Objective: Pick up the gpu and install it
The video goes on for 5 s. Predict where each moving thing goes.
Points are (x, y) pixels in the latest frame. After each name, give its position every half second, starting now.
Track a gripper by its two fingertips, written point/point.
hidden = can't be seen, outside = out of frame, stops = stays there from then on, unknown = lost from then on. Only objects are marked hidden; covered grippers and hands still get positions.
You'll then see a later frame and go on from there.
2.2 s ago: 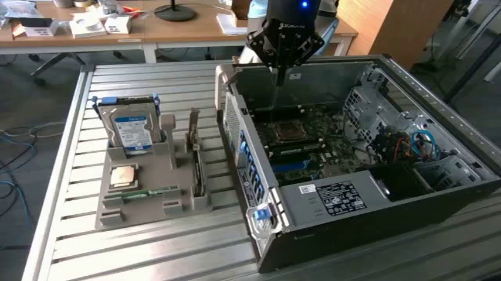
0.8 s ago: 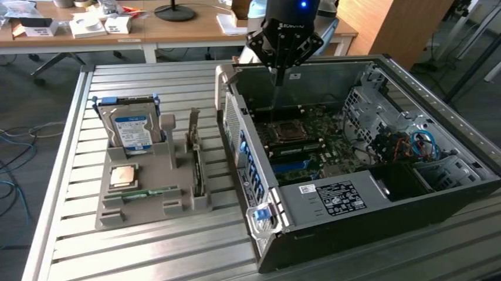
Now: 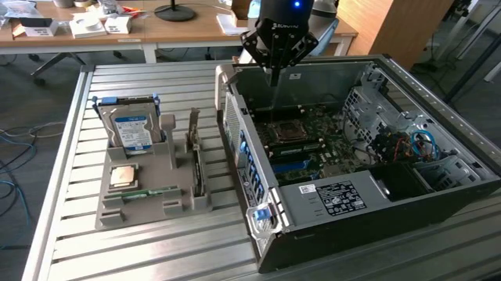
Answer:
gripper: (271, 83)/(271, 83) (268, 83)/(268, 83) (265, 84)/(265, 84) (262, 84)/(262, 84) (259, 84)/(259, 84) (256, 85)/(255, 85) (252, 85)/(251, 85) (247, 85)/(247, 85) (243, 86)/(242, 86) (238, 86)/(238, 86) (233, 86)/(233, 86)

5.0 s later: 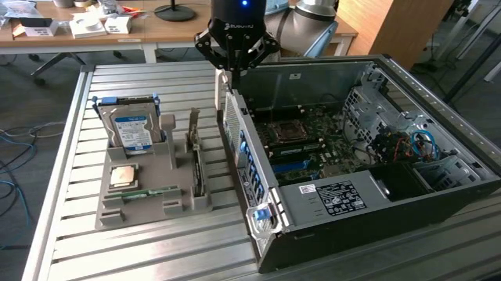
gripper: (233, 86)/(233, 86) (229, 87)/(229, 87) (224, 87)/(224, 87) (220, 88)/(219, 88) (215, 88)/(214, 88) (209, 89)/(208, 89) (204, 89)/(203, 89) (200, 90)/(200, 90) (197, 90)/(197, 90) stops

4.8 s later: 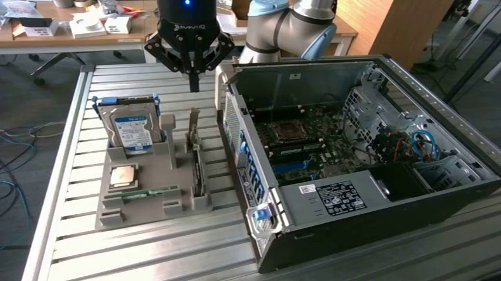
gripper: (194, 90)/(194, 90) (194, 90)/(194, 90) (195, 93)/(194, 93) (195, 96)/(195, 96) (195, 99)/(195, 99) (195, 102)/(195, 102) (195, 104)/(195, 104) (194, 104)/(193, 104) (191, 104)/(190, 104) stops

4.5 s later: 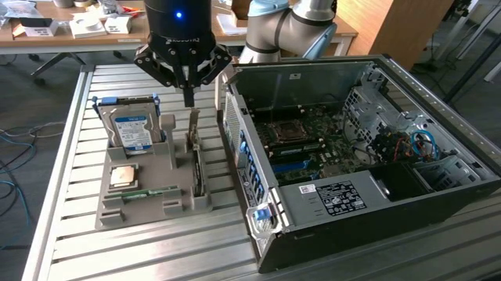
gripper: (190, 105)/(189, 105) (190, 105)/(189, 105) (190, 105)/(189, 105) (190, 105)/(189, 105) (194, 104)/(185, 105) (199, 104)/(179, 105) (199, 104)/(179, 105) (200, 106)/(179, 107) (200, 110)/(180, 111) (200, 112)/(180, 114) (200, 115)/(180, 117)

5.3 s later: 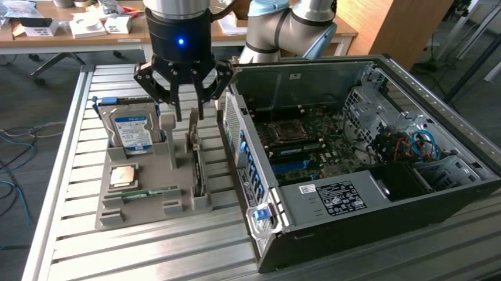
gripper: (200, 117)/(181, 119) (200, 120)/(181, 121) (200, 122)/(181, 124) (201, 124)/(182, 126) (201, 126)/(182, 128) stops

